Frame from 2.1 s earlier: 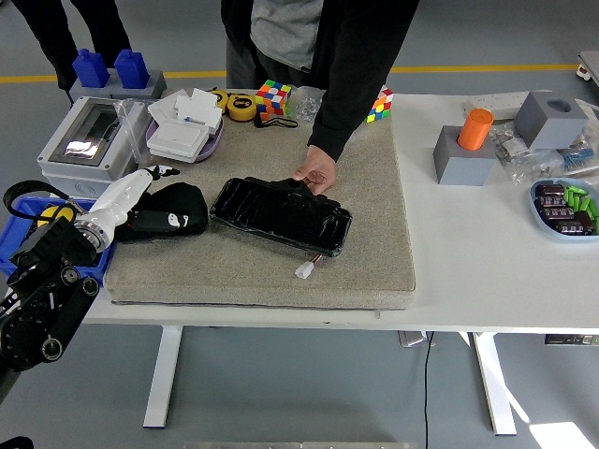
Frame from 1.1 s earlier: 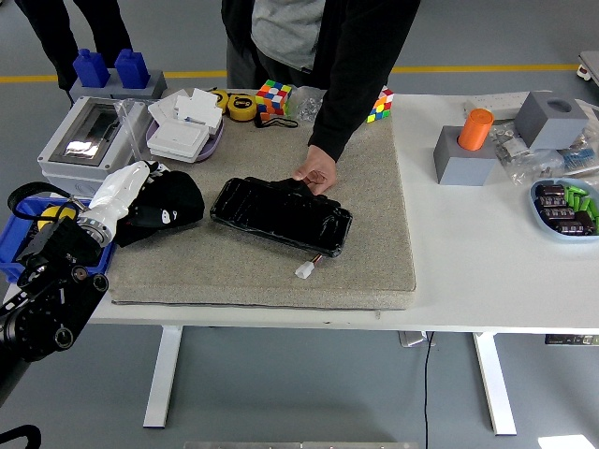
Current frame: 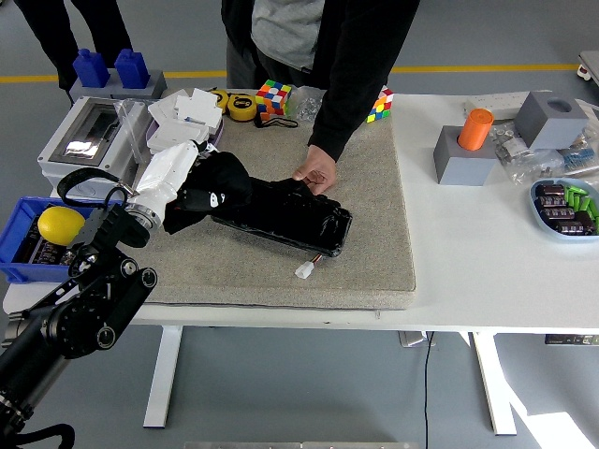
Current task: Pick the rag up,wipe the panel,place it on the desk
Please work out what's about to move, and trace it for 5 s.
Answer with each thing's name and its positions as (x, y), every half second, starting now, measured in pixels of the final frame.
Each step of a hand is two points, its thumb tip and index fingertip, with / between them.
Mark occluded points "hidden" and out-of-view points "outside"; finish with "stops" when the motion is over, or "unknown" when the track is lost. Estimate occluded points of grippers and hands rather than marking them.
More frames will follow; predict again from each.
black rag with red tag: (206, 191) (221, 195) (253, 206) (285, 219) (303, 226) (300, 222) (277, 212) (241, 198) (209, 187) (219, 190) (252, 202)
left hand (white and black robot hand): (233, 198)/(221, 153) (247, 205)/(237, 160) (277, 220)/(272, 172) (310, 235)/(309, 187) (329, 244)/(330, 195) (325, 239)/(325, 190) (302, 225)/(298, 177) (267, 207)/(259, 161) (236, 193)/(221, 149) (245, 198)/(231, 154) (277, 214)/(270, 168)

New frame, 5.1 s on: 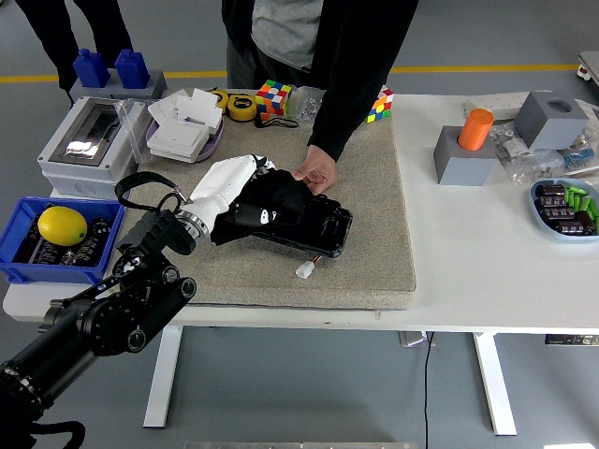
black rag with red tag: (259, 205) (299, 226) (303, 227) (273, 209) (230, 196) (206, 190) (219, 195) (262, 209) (305, 231) (305, 230) (277, 213)
left hand (white and black robot hand): (284, 217)/(278, 171) (324, 243)/(323, 194) (329, 246)/(329, 196) (299, 222)/(295, 175) (256, 203)/(245, 159) (233, 196)/(220, 152) (247, 203)/(235, 158) (288, 222)/(282, 174) (329, 249)/(329, 199) (330, 248)/(330, 199) (301, 225)/(297, 179)

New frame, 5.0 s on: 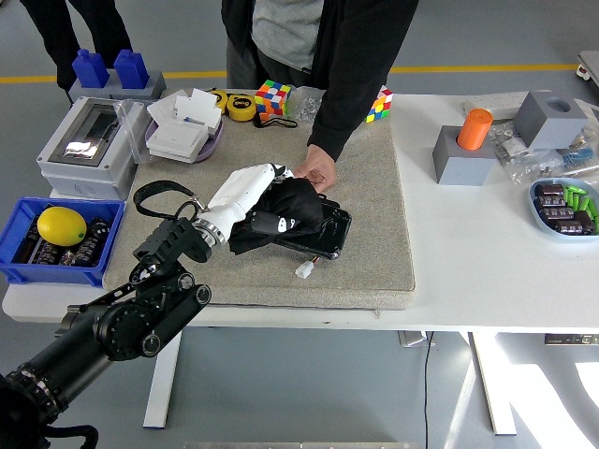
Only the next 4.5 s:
black rag with red tag: (277, 213) (230, 191) (184, 181) (165, 193) (159, 207) (159, 208) stops
left hand (white and black robot hand): (301, 225)/(297, 179) (256, 197)/(244, 152) (212, 182)/(189, 141) (190, 193)/(167, 154) (183, 204)/(156, 161) (137, 166)/(115, 134) (62, 108)/(52, 102) (65, 116)/(41, 104) (62, 113)/(39, 101) (61, 114)/(39, 103)

